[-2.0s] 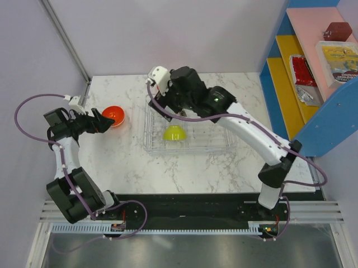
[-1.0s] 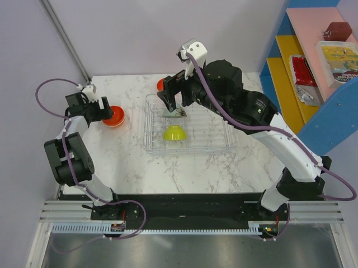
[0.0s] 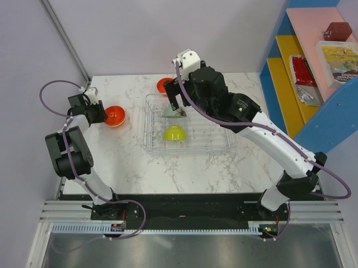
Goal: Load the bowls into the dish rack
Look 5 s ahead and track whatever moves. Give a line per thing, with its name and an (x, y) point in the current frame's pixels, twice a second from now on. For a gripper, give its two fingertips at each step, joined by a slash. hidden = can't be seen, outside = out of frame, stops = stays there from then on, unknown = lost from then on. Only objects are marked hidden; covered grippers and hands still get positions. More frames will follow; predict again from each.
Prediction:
orange bowl: (115, 116) (116, 116) (114, 107) (147, 107) (169, 106) (174, 106) (175, 104) (176, 104) (176, 104) (178, 104) (189, 102)
robot's left gripper: (102, 116)/(107, 116) (105, 115)/(105, 115) (104, 107)/(104, 107) (134, 99)/(134, 99) (164, 97)/(164, 97) (169, 97)/(169, 97) (169, 94)/(169, 94) (170, 94)/(170, 94) (170, 94)/(170, 94) (169, 90)/(173, 94) (145, 90)/(159, 99)
robot's right gripper: (169, 93)/(190, 80) (171, 90)/(193, 78) (175, 86)/(197, 74) (190, 79)/(204, 78) (182, 101)/(186, 107) (184, 99)/(186, 106) (184, 100)/(185, 107) (181, 101)/(182, 107) (179, 103)/(180, 108) (181, 104)/(180, 108) (189, 102)/(195, 104)

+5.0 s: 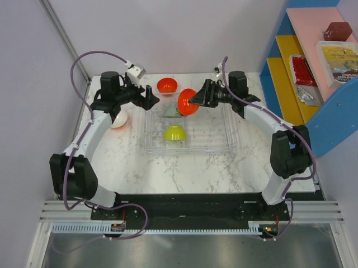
orange bowl: (188, 102) (210, 104) (215, 113) (215, 109) (214, 109) hidden hidden hidden hidden hidden hidden
robot's left gripper: (145, 90)/(159, 99) (121, 103)/(136, 106) (124, 96)/(139, 99) (132, 84)/(146, 86) (137, 88)/(150, 91) (138, 89)/(151, 93) (140, 90)/(153, 93) (141, 90)/(154, 94) (141, 92)/(154, 96) (141, 94)/(154, 98) (144, 77)/(158, 83)
robot's right gripper: (189, 102)/(195, 104) (205, 106)/(218, 101) (212, 116)/(222, 108) (211, 114)/(219, 104) (211, 114)/(217, 104) (206, 117)/(215, 104) (200, 120)/(210, 106) (202, 118)/(213, 104) (204, 120)/(213, 105) (202, 123)/(208, 106) (200, 110)/(212, 95)

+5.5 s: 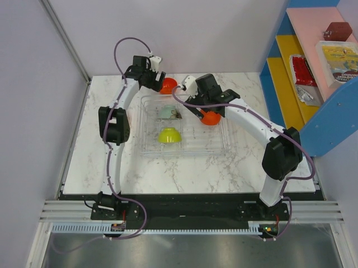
orange bowl: (167, 86) (167, 86) (166, 86) (167, 88) (159, 85) (143, 69) (139, 76) (153, 101) (165, 113) (168, 116) (173, 117)
robot's left gripper: (149, 81)/(162, 88) (150, 82)/(163, 89) (153, 85)/(162, 90) (160, 86)/(161, 87) (152, 80)/(152, 80) (134, 66)/(134, 66) (125, 65)/(125, 65) (148, 105)/(148, 105) (161, 105)/(161, 105) (164, 107)/(164, 107) (169, 107)/(169, 107)
robot's right gripper: (198, 111)/(210, 96) (198, 112)/(210, 97) (197, 110)/(210, 95) (197, 110)/(210, 95) (195, 108)/(209, 94) (195, 109)/(209, 96) (191, 105)/(207, 94) (182, 114)/(191, 109) (181, 114)/(185, 114) stops

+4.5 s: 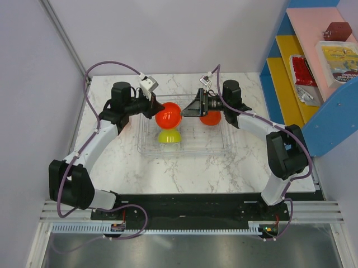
orange bowl: (168, 116) (173, 117) (173, 117) (174, 117) (174, 118) (179, 116) (199, 110) (217, 122) (217, 129) (213, 132) (212, 135)
robot's left gripper: (164, 107)/(164, 107) (169, 107)/(169, 107) (170, 107)/(170, 107) (170, 108)/(170, 108) (170, 107)/(171, 107) (160, 98)/(172, 109) (124, 102)/(140, 109) (109, 119)/(127, 123) (108, 123)/(126, 126) stops
robot's right gripper: (181, 114)/(184, 115) (181, 114)/(183, 115) (181, 115)/(183, 117) (180, 117)/(181, 120) (180, 117)/(181, 120) (181, 120)/(184, 122) (197, 110)/(208, 106) (211, 124)/(224, 117) (212, 133)/(223, 124) (209, 136)/(218, 125) (208, 139)/(216, 126)

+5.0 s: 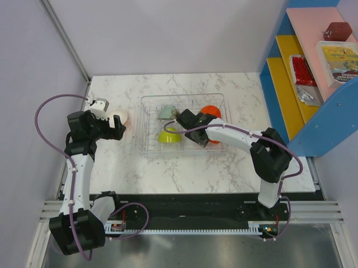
orange bowl: (212, 135) (212, 138) (213, 140) (213, 137) (213, 142) stops
orange bowl with white inside: (116, 118) (116, 118) (116, 118) (116, 118) (116, 118) (116, 118) (116, 118) (118, 120) (124, 111) (159, 122) (165, 125)
robot's left gripper: (107, 123)/(124, 127) (105, 123)/(123, 127) (105, 123)/(123, 126) (104, 123)/(122, 126) (104, 123)/(122, 126) (98, 119)/(116, 120) (100, 120)/(115, 120) (109, 119)/(109, 119) (118, 108)/(118, 108) (156, 113)/(156, 113) (163, 116)/(163, 116)
robot's right gripper: (208, 140)/(216, 126) (206, 145)/(215, 129) (204, 147)/(213, 131) (204, 142)/(213, 126) (202, 142)/(212, 126) (200, 130)/(212, 113) (201, 130)/(213, 113) (201, 130)/(214, 113) (197, 127)/(211, 115) (182, 124)/(188, 117) (181, 126)/(184, 124)

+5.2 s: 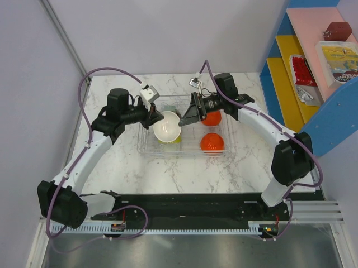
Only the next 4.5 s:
orange bowl with white inside: (167, 126) (168, 126) (169, 126) (170, 126) (171, 127) (170, 128) (172, 128) (191, 116) (206, 115) (210, 121)
robot's left gripper: (164, 116)/(164, 116) (164, 114)/(164, 114) (165, 115)/(165, 115) (166, 116)/(166, 116) (167, 116)/(167, 116) (163, 111)/(170, 119) (148, 103)/(161, 115) (126, 106)/(140, 114) (119, 114)/(133, 120) (119, 115)/(133, 121)
robot's right gripper: (179, 124)/(182, 124) (178, 124)/(181, 125) (178, 123)/(181, 123) (177, 123)/(179, 124) (177, 124)/(179, 124) (177, 124)/(178, 124) (177, 125)/(180, 125) (191, 116)/(200, 111) (200, 115)/(212, 109) (202, 124)/(213, 118)

